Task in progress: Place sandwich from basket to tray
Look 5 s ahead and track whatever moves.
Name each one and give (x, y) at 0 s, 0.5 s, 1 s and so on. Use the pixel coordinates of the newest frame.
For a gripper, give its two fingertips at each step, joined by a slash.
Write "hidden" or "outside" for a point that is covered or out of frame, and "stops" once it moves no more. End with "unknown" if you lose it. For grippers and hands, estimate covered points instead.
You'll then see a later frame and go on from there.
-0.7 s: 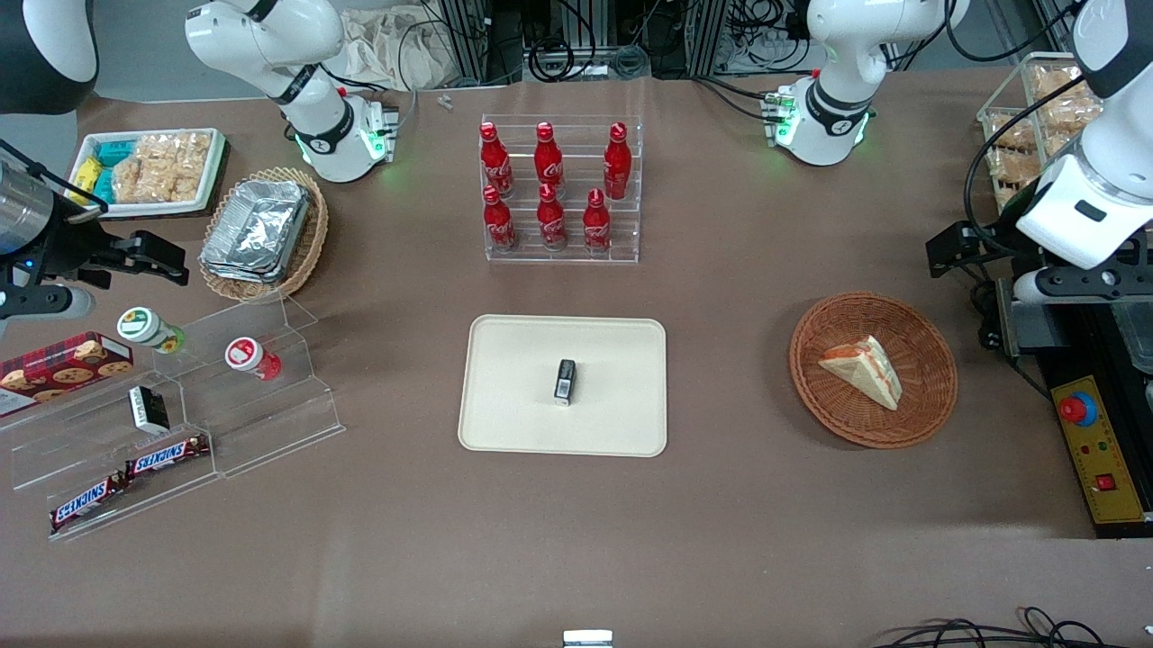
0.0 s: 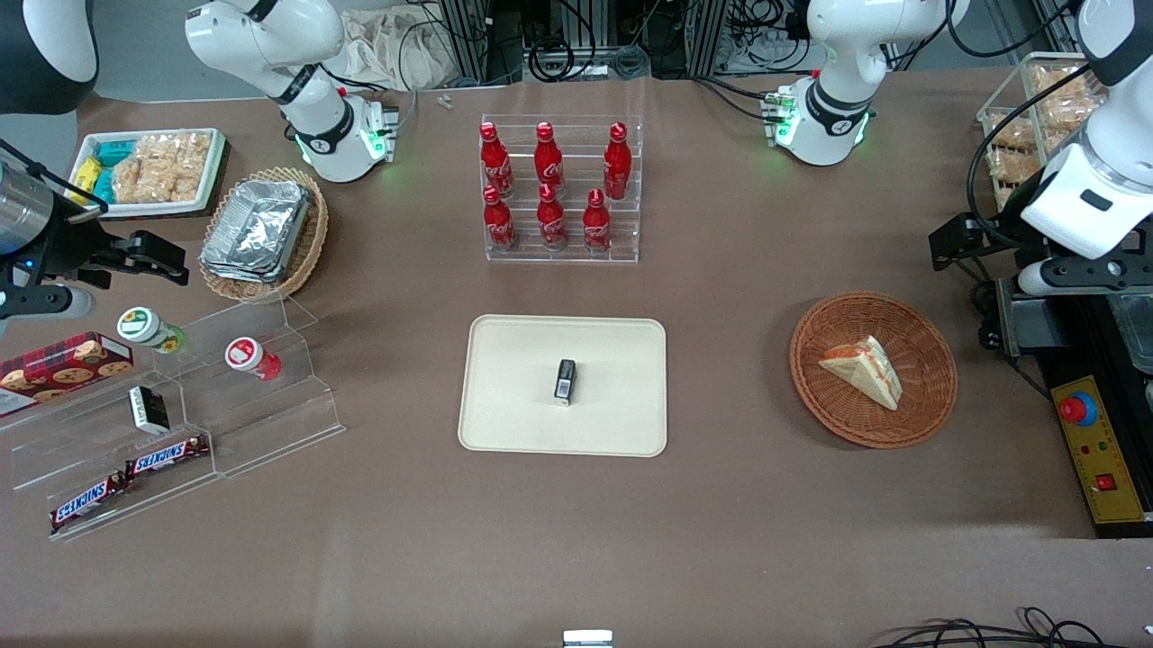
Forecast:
wrapped triangular sandwich: (865, 371) (865, 371) (865, 371) (865, 371) (865, 371) (871, 372) (870, 352) (790, 343) (707, 356) (668, 372) (643, 382)
gripper: (937, 275)/(1011, 272) (935, 275)/(1001, 260) (926, 325)/(978, 295) (895, 357)/(930, 320) (865, 377)/(892, 340) (861, 375)/(873, 358) (876, 353)/(889, 340) (793, 313)/(805, 309) (675, 339)/(687, 339) (641, 363)/(649, 364) (632, 376)/(663, 378)

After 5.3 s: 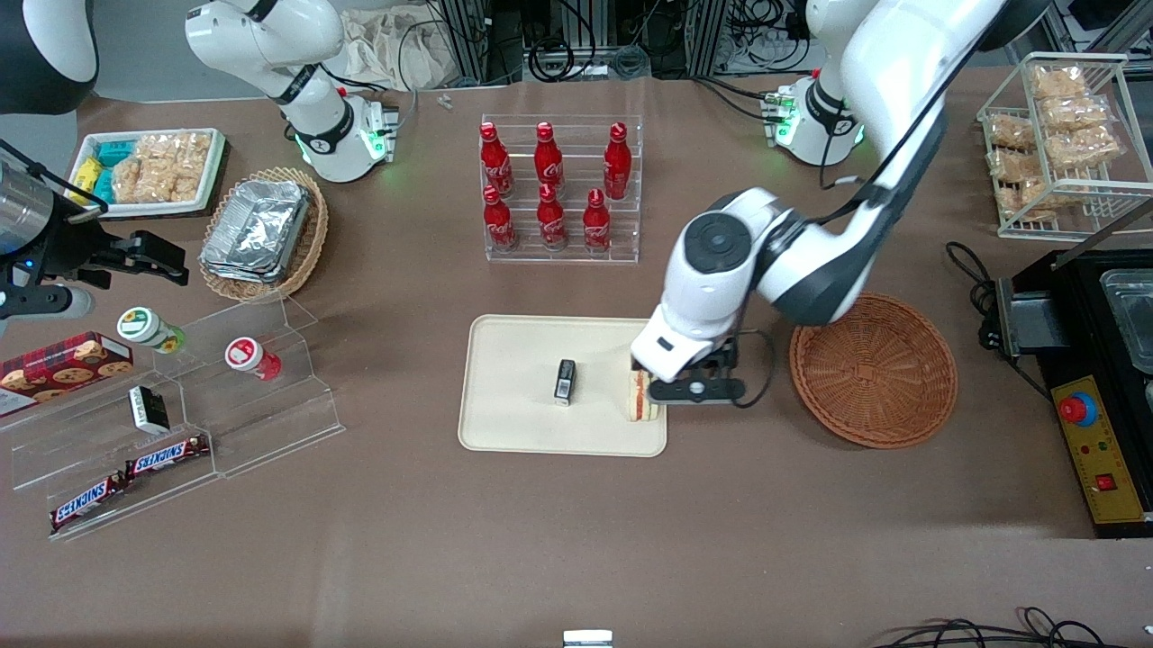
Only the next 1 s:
gripper: (649, 380)/(704, 378) (756, 347)/(822, 343) (901, 279)/(976, 275)

